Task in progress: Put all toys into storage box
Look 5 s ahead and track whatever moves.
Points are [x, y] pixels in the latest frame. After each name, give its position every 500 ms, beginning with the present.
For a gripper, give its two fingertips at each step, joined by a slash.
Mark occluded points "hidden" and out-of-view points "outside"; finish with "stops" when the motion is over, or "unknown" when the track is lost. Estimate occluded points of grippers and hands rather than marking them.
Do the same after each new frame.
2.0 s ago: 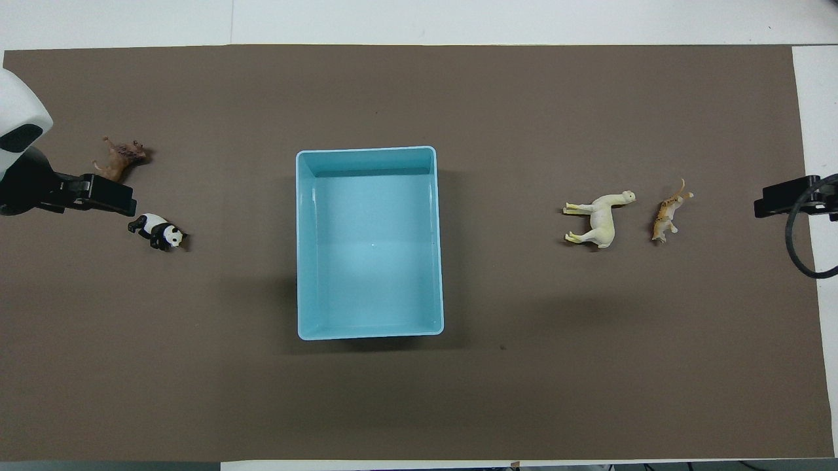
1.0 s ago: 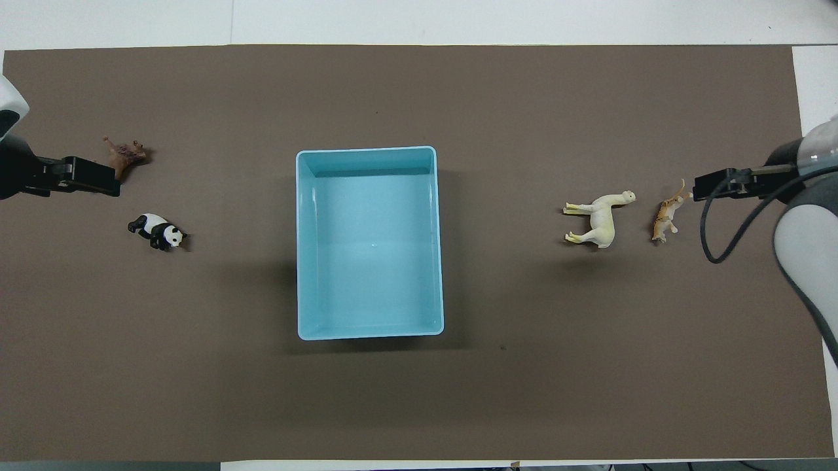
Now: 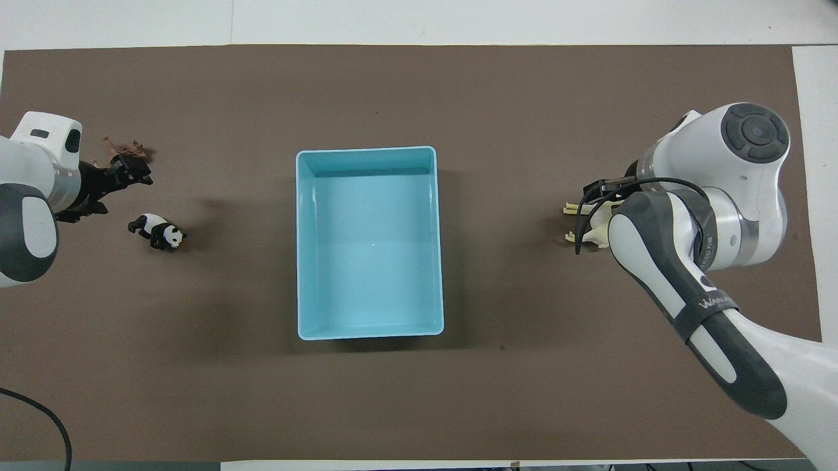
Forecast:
black and white toy panda: [158, 232] [158, 232] [158, 232] [158, 231] [167, 213] [213, 173] [350, 207] [358, 213] [360, 217] hidden [354, 212]
cream toy llama: [600, 218] [600, 218] [600, 218] [600, 218] [600, 218] [604, 216] [610, 195] [568, 178] [433, 198] [352, 236] [387, 260]
robot's left gripper: [144, 178]/[102, 205] [160, 195]/[126, 228] [166, 202]/[134, 236] [163, 210]/[142, 233] [157, 200]/[140, 219] [222, 141]/[205, 166] [350, 184]/[331, 204] [355, 184]/[320, 221] [243, 148]/[200, 177] [144, 152]/[90, 159] [138, 148]/[88, 145]
robot's right gripper: [640, 193]/[593, 198] [636, 212]/[590, 218] [636, 214]/[590, 219] [631, 213]/[586, 218] [623, 215]/[588, 219] [615, 216]/[595, 218] [627, 192]/[606, 194] [586, 174]/[563, 170] [454, 187]/[430, 178] [372, 224]/[349, 218] [450, 215]/[393, 203]

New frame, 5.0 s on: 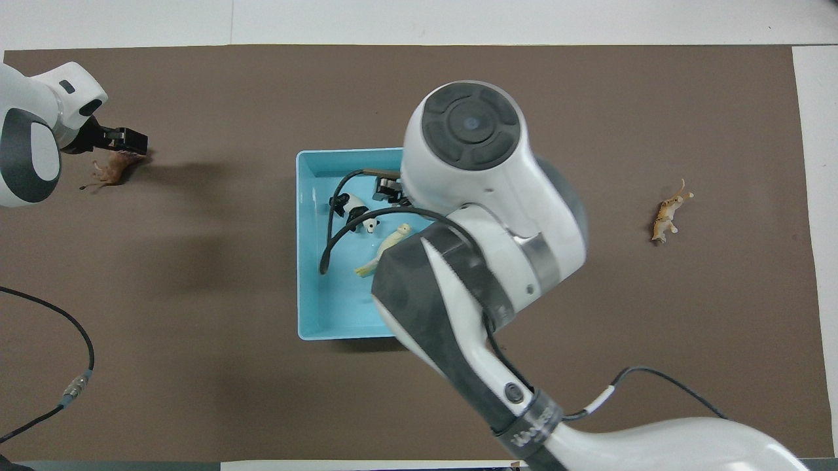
brown toy lion: [119, 162] [119, 162] [119, 162] [117, 167] [118, 168] [124, 170] [172, 175] [253, 178] [332, 206] [344, 238] [340, 256]
orange toy tiger: [669, 215] [669, 215] [669, 215] [669, 215] [669, 215] [669, 215] [677, 199] [688, 170] [640, 147] [540, 149] hidden
robot's left gripper: [139, 147]/[89, 144] [123, 124]/[72, 115] [118, 137]/[70, 121] [136, 157]/[93, 139] [142, 171]/[100, 153] [134, 168]/[107, 161] [153, 168]/[133, 166] [215, 149]/[197, 156] [354, 192]/[338, 201] [344, 181]/[297, 211] [180, 164]/[121, 197]
robot's right gripper: [460, 211]/[402, 200] [673, 163]/[616, 155] [700, 207]/[650, 193] [702, 224]/[656, 208] [697, 237]/[657, 224] [684, 236]/[662, 229] [676, 231]/[670, 230] [691, 209]/[686, 207] [654, 159]/[647, 157] [485, 177]/[478, 174] [386, 226]/[379, 224]

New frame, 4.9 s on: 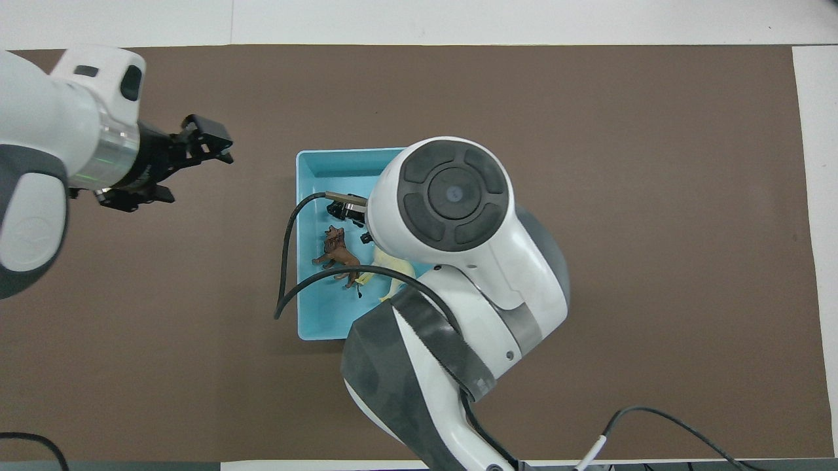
robot's left gripper: [222, 156]/[169, 192] [127, 205]/[59, 226] [95, 239]/[24, 255] [108, 237]/[37, 250] [116, 232]/[47, 242] [114, 239]/[45, 244] [113, 236]/[45, 241] [107, 207]/[36, 211] [110, 205]/[39, 208] [124, 206]/[53, 207] [124, 206]/[52, 207]
robot's right gripper: [394, 225]/[387, 223] [386, 215]/[380, 213] [389, 204]/[383, 202] [403, 203]/[380, 196] [460, 183]/[411, 165] [555, 168]/[497, 149] [703, 169]/[637, 156] [780, 185]/[712, 172] [772, 203]/[707, 192] [785, 201]/[722, 198] [796, 199]/[731, 202]

